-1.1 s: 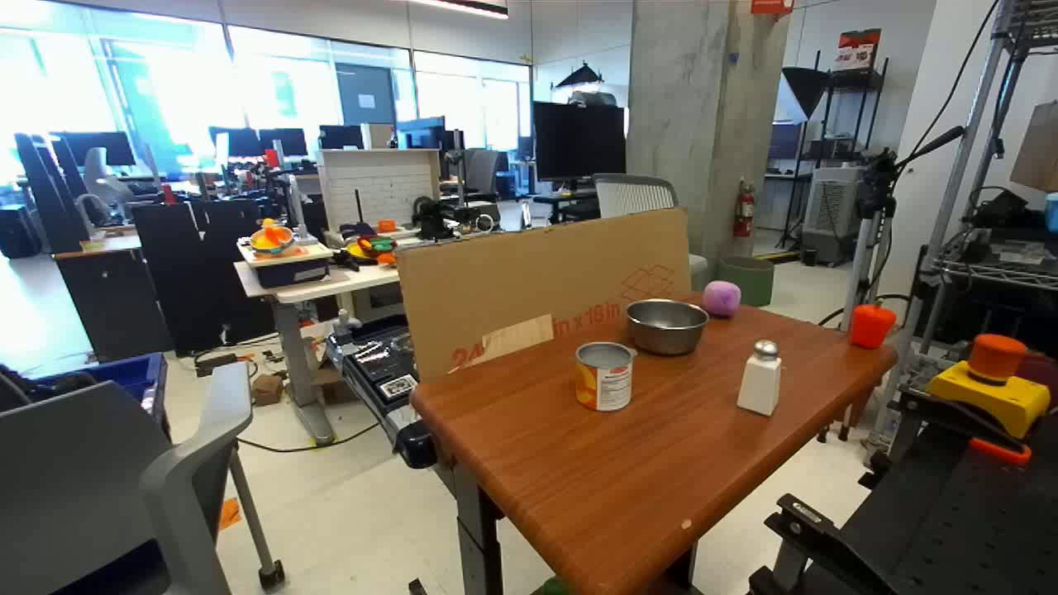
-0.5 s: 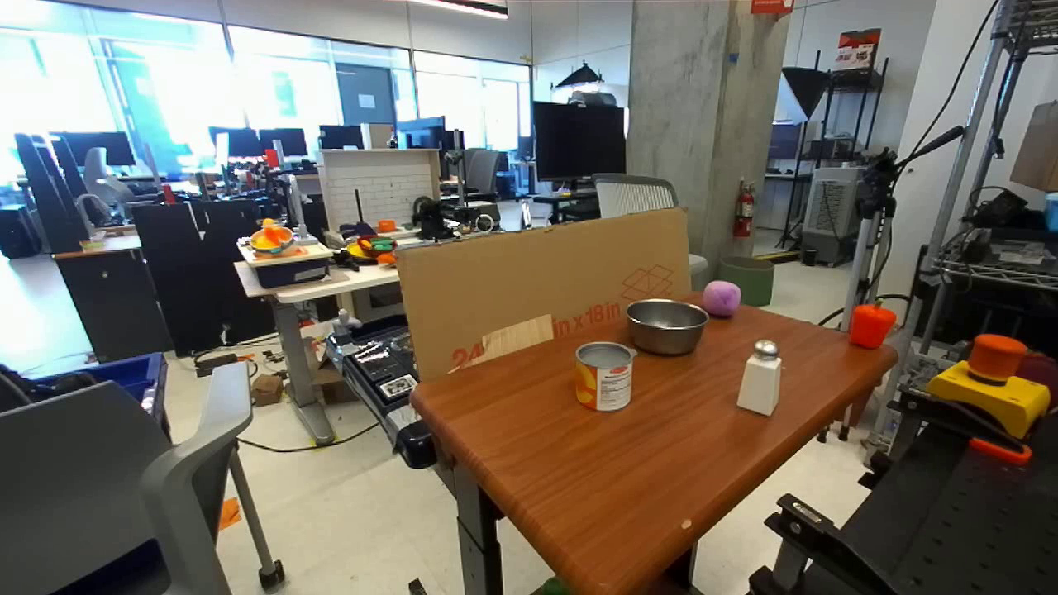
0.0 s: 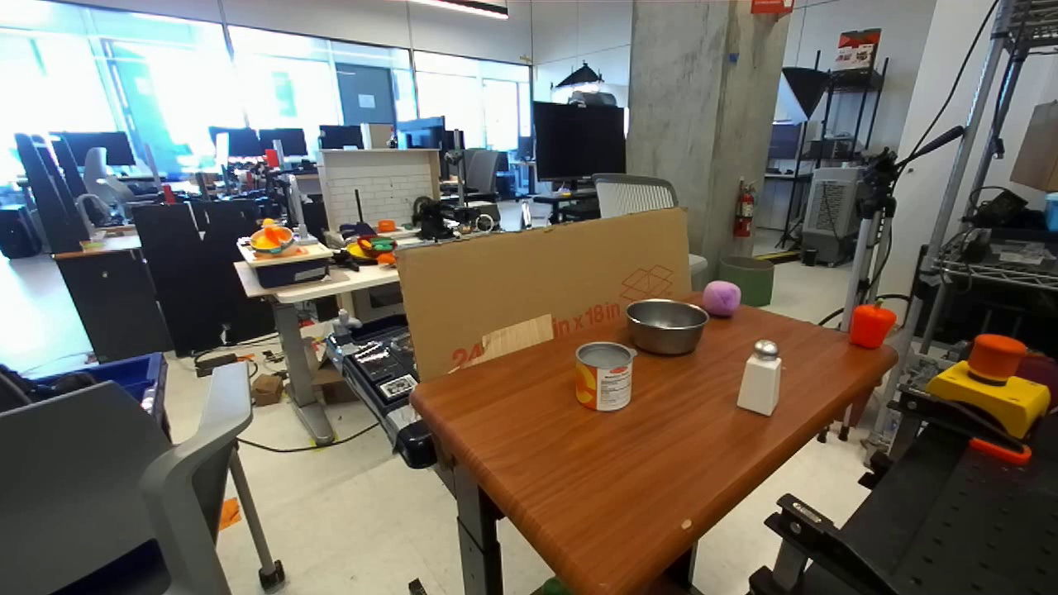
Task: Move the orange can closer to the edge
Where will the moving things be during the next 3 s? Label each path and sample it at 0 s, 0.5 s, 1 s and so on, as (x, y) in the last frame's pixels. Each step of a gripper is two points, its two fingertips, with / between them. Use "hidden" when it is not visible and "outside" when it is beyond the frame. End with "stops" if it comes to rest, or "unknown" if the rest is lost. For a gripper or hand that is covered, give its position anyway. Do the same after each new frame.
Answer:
orange can: (605, 377) (605, 377) (605, 377) (605, 377) (611, 380) (627, 387) (642, 395)
robot gripper: outside outside (703, 252)/(791, 234) (627, 289)/(706, 272) (606, 313)/(679, 294) (616, 336)/(687, 315) (626, 359)/(694, 335)

